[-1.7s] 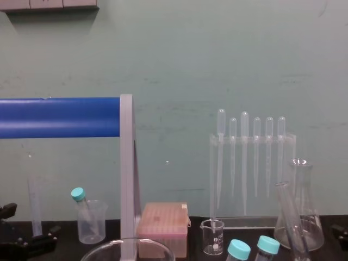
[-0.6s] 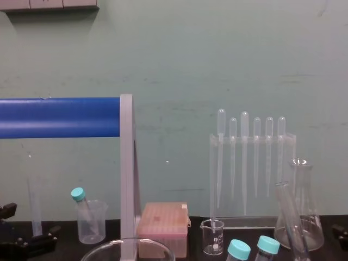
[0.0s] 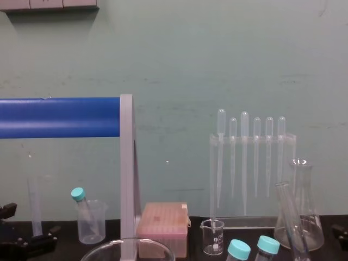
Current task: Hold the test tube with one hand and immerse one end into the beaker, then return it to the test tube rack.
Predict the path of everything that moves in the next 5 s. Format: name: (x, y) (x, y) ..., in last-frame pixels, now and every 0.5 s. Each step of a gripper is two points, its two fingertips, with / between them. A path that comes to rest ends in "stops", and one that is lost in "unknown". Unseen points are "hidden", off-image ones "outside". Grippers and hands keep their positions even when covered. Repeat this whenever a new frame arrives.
glass test tube: (300, 256) (300, 256) (300, 256) (300, 256) (300, 256) (300, 256) (300, 256) (301, 255) (303, 254) (304, 246) (297, 200)
right black gripper: (333, 229)/(347, 210) (319, 152)/(343, 142) (301, 128)/(326, 119) (281, 178)/(302, 161) (272, 208)/(291, 188) (268, 212)/(288, 192) (267, 211)/(286, 193) (269, 209)/(284, 194) (274, 205)/(281, 197) (276, 198)/(282, 192) (276, 147)/(282, 144)

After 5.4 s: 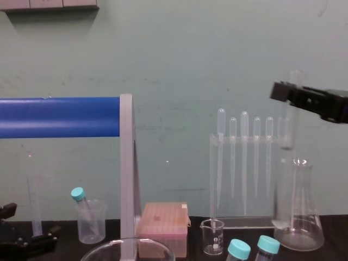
glass test tube: (288, 149) (256, 151) (251, 154) (251, 153) (251, 153) (232, 132) (189, 128) (141, 154) (123, 202) (123, 232) (124, 238)
right black gripper: (274, 91)/(281, 89) (241, 94)/(249, 93) (235, 98)/(242, 95) (236, 97)/(243, 95) (237, 97)/(243, 95) (220, 74)/(227, 73) (176, 65)/(184, 64) (121, 85)/(127, 83) (98, 136)/(104, 132) (94, 169)/(99, 163) (94, 177)/(99, 171)

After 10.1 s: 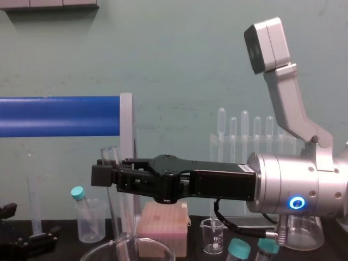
glass test tube: (124, 237) (124, 237) (124, 237) (124, 237) (128, 173) (202, 63) (318, 87) (330, 148) (316, 195) (307, 221) (304, 239)
right black gripper: (94, 175)/(99, 169) (94, 175)/(99, 169) (94, 175)/(99, 169) (94, 175)/(99, 169) (106, 105)/(113, 103) (190, 18)/(197, 17) (304, 20)/(310, 23) (311, 81)/(316, 81) (294, 134)/(299, 132) (282, 164)/(287, 160) (279, 184)/(284, 178)

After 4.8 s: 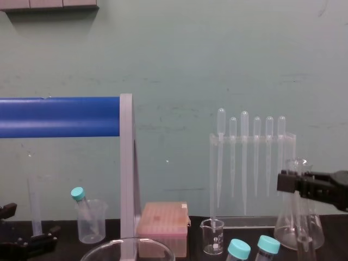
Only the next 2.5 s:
glass test tube: (304, 237) (303, 242) (302, 247) (300, 256) stops
right black gripper: (279, 182)/(284, 177) (277, 186)/(283, 179) (275, 189)/(283, 180) (274, 192)/(284, 180) (296, 99)/(315, 89) (344, 184)/(347, 171)

